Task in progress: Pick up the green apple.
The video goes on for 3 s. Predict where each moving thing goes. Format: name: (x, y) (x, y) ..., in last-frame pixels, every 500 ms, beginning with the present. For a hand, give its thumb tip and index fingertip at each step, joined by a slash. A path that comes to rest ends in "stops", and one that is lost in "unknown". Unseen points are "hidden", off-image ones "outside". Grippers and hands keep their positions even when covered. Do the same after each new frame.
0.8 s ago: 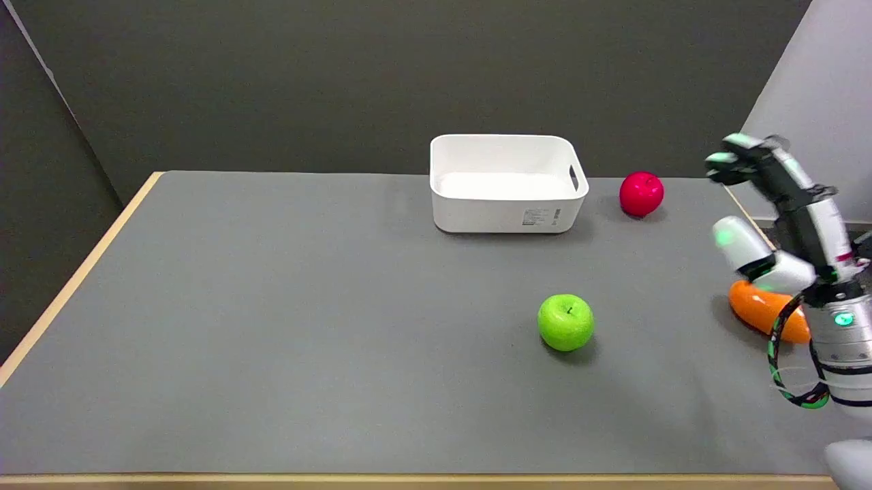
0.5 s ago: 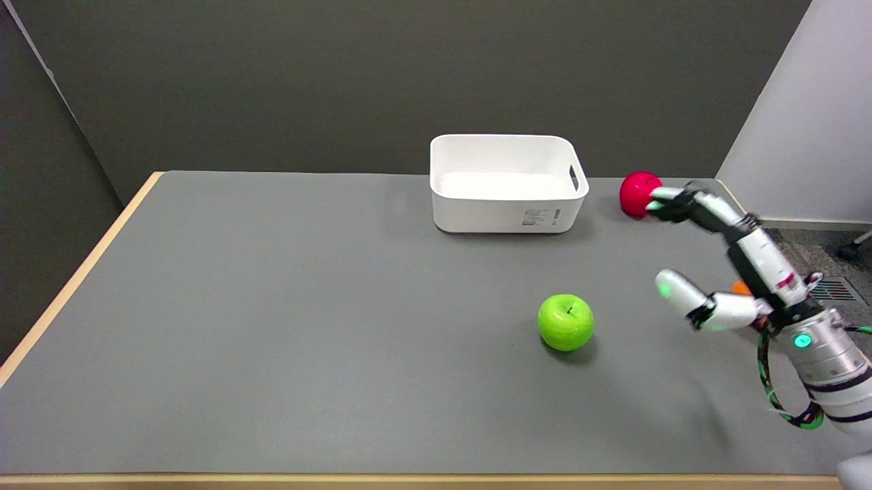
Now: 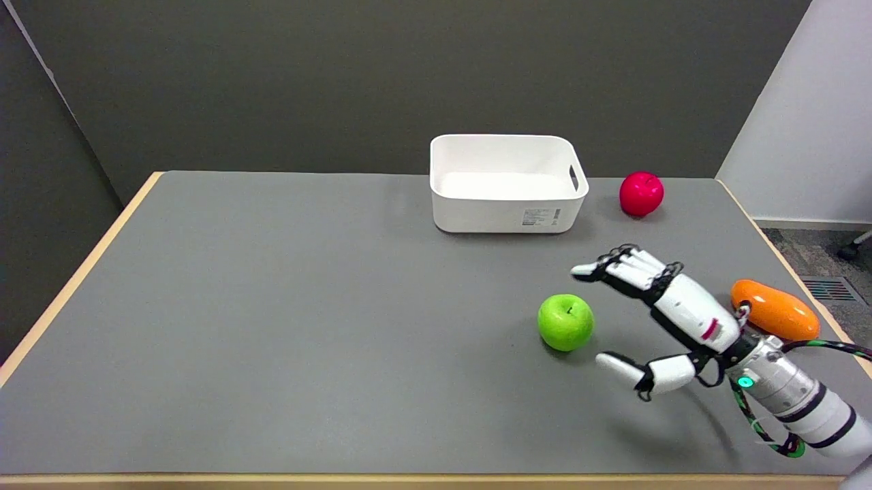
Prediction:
green apple: (565, 323) (565, 323) (565, 323) (565, 323) (565, 323) (567, 325) (568, 255)
white robot hand: (598, 358)/(572, 274) (560, 365)/(531, 284) (560, 356)/(533, 280) (561, 352)/(535, 283) (560, 354)/(539, 292) (554, 364)/(548, 294) (548, 294)/(558, 222)

